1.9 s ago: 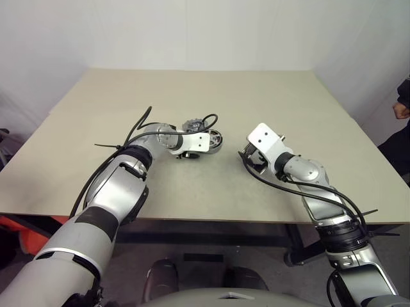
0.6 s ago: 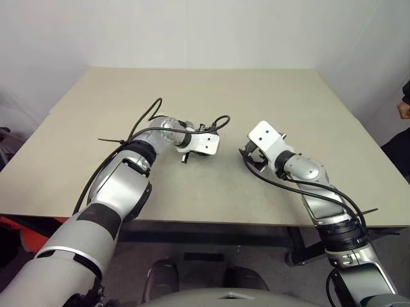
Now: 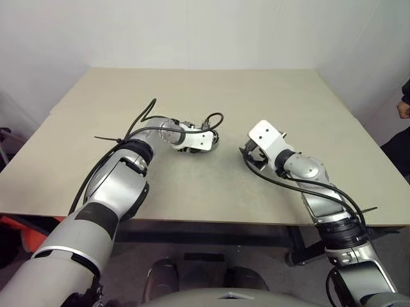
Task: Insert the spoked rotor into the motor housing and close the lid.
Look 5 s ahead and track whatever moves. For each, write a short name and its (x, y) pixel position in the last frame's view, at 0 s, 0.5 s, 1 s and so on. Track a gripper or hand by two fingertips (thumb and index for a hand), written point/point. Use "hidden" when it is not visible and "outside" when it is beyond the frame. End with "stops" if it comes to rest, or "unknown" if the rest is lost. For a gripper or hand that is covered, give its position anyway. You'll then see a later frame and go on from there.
round silver motor housing: (206, 139) (206, 138) (206, 138) (206, 137) (214, 143) (227, 153) (231, 160) (231, 161) (226, 160) (222, 159) (219, 159)
spoked rotor: (206, 136) (206, 135) (206, 134) (206, 134) (214, 140) (227, 149) (232, 157) (231, 157) (226, 157) (222, 156) (219, 155)
grey hinged lid: (184, 129) (184, 129) (186, 130) (186, 129) (194, 132) (209, 138) (212, 143) (210, 144) (206, 143) (201, 142) (199, 142)
left gripper: (202, 142)/(202, 135) (202, 142)/(203, 135) (202, 146)/(205, 133) (202, 147)/(205, 132) (207, 152)/(212, 136) (215, 159)/(222, 142) (218, 165)/(224, 149) (218, 157)/(221, 143) (214, 144)/(211, 137) (203, 146)/(197, 143) (190, 163)/(184, 160)
right gripper: (239, 148)/(259, 136) (238, 147)/(258, 135) (238, 148)/(258, 135) (238, 148)/(258, 135) (240, 149)/(260, 136) (245, 150)/(265, 138) (245, 152)/(265, 139) (248, 146)/(266, 134) (247, 156)/(249, 140) (243, 164)/(235, 145) (238, 166)/(228, 148)
human hand: (406, 118)/(401, 116) (406, 118)/(401, 116) (406, 119)/(400, 117) (407, 121)/(402, 118) (409, 121)/(405, 118) (409, 121)/(407, 118) (409, 122)/(407, 119) (409, 122)/(408, 119) (403, 118)/(399, 115) (397, 114)/(391, 112) (392, 113)/(386, 111)

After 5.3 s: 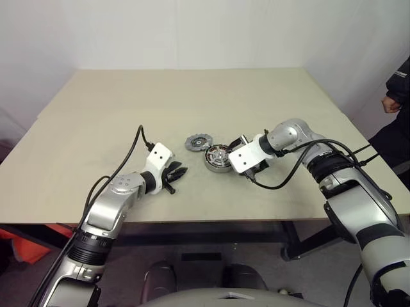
right gripper: (238, 166)/(227, 149) (237, 167)/(227, 150) (236, 166)/(225, 149) (234, 163)/(225, 146) (235, 160)/(226, 142) (235, 158)/(227, 140) (235, 156)/(226, 137) (234, 155)/(225, 136) (234, 153)/(225, 134) stops
human hand: (391, 113)/(386, 111) (390, 113)/(385, 110) (388, 112)/(382, 109) (388, 112)/(383, 109) (389, 112)/(383, 109) (388, 112)/(382, 110) (389, 113)/(384, 111) (392, 116)/(386, 114) (394, 127)/(384, 125) (340, 141)/(321, 127) (345, 128)/(321, 105)

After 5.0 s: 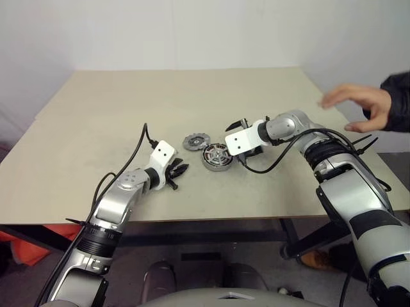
right gripper: (233, 151)/(225, 131) (232, 151)/(224, 132) (232, 150)/(224, 131) (232, 144)/(229, 126) (233, 122)/(250, 110) (233, 114)/(262, 107) (234, 116)/(263, 111) (238, 118)/(264, 114) (243, 120)/(261, 117) (242, 127)/(250, 117) (239, 137)/(238, 122)
human hand: (345, 128)/(321, 105) (327, 128)/(273, 136) (319, 120)/(263, 125) (287, 115)/(275, 145) (289, 116)/(270, 140) (285, 132)/(258, 147) (284, 136)/(257, 150) (285, 138)/(257, 152) (319, 152)/(299, 166) (366, 173)/(361, 184) outside

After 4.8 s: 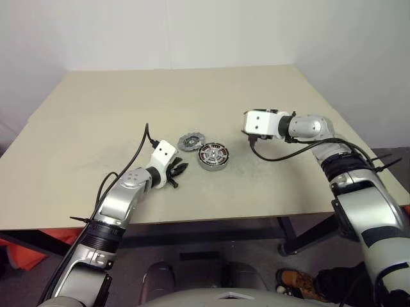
round silver motor housing: (213, 157) (213, 157) (213, 157) (213, 157) (213, 157) (214, 155) (214, 154) (217, 151) (226, 149) (228, 153) (217, 153)
spoked rotor: (213, 153) (213, 153) (213, 153) (213, 153) (213, 153) (214, 152) (215, 151) (219, 149) (229, 146) (230, 150) (218, 149)
grey hinged lid: (192, 141) (192, 141) (192, 141) (192, 141) (192, 141) (194, 139) (196, 137) (214, 127) (225, 129) (235, 136) (235, 144)
right gripper: (242, 131)/(244, 114) (236, 146)/(230, 133) (237, 155)/(225, 139) (234, 160)/(221, 146) (229, 162)/(220, 153) (228, 161)/(221, 153) (227, 160)/(222, 154) (229, 158)/(225, 154) (237, 156)/(234, 152) (234, 162)/(234, 156) (215, 157)/(215, 151)

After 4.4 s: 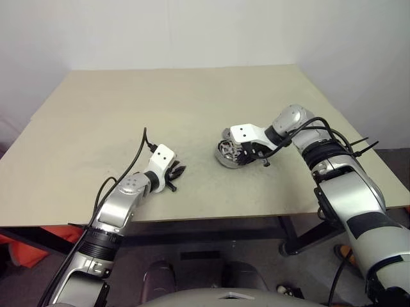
round silver motor housing: (231, 153) (219, 153) (208, 152) (203, 153) (205, 154) (206, 154) (205, 155) stops
spoked rotor: (232, 150) (220, 149) (209, 149) (203, 150) (205, 151) (206, 152) (205, 152) stops
grey hinged lid: (235, 134) (235, 143) (235, 151) (234, 159) (236, 159) (236, 159) (235, 160) (234, 159) (233, 156) (231, 150) (215, 156)
right gripper: (238, 163)/(238, 157) (219, 158)/(219, 152) (200, 153)/(200, 147) (190, 153)/(192, 146) (211, 137)/(215, 135) (222, 141)/(230, 133) (223, 167)/(235, 154) (223, 171)/(235, 161) (224, 157)/(230, 152) (220, 141)/(226, 139) (199, 134)/(206, 133)

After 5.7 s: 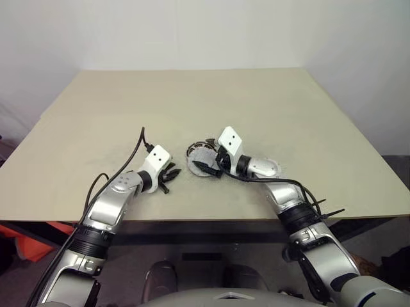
grey hinged lid: (203, 161) (203, 161) (203, 161) (202, 157) (202, 152) (201, 147) (201, 146) (202, 146) (203, 147) (204, 146) (206, 146)
left gripper: (181, 169)/(176, 164) (182, 169)/(176, 163) (182, 169)/(176, 163) (181, 169)/(176, 164) (179, 170)/(173, 165) (177, 171)/(171, 165) (176, 172)/(170, 166) (175, 172)/(169, 167) (176, 171)/(169, 166) (184, 142)/(178, 141) (195, 143)/(189, 141)
right gripper: (192, 161)/(206, 140) (190, 169)/(207, 148) (192, 166)/(207, 148) (192, 160)/(202, 144) (191, 154)/(203, 140) (190, 146)/(204, 135) (189, 144)/(203, 132) (189, 146)/(203, 134) (190, 147)/(204, 135) (191, 146)/(205, 135) (193, 146)/(207, 134)

